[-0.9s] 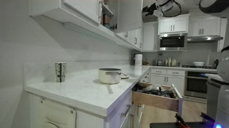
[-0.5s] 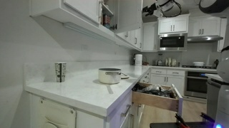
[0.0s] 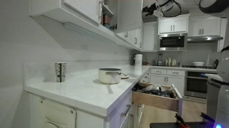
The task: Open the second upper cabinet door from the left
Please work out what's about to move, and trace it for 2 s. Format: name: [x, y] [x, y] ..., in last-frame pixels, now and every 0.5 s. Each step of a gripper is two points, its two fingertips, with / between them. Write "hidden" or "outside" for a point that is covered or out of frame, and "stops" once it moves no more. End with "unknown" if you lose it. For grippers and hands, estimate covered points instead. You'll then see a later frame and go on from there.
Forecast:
gripper: [146, 15]/[141, 13] [146, 15]/[141, 13] [147, 16]/[142, 14] [160, 19]/[155, 18] [165, 19]/[160, 19]

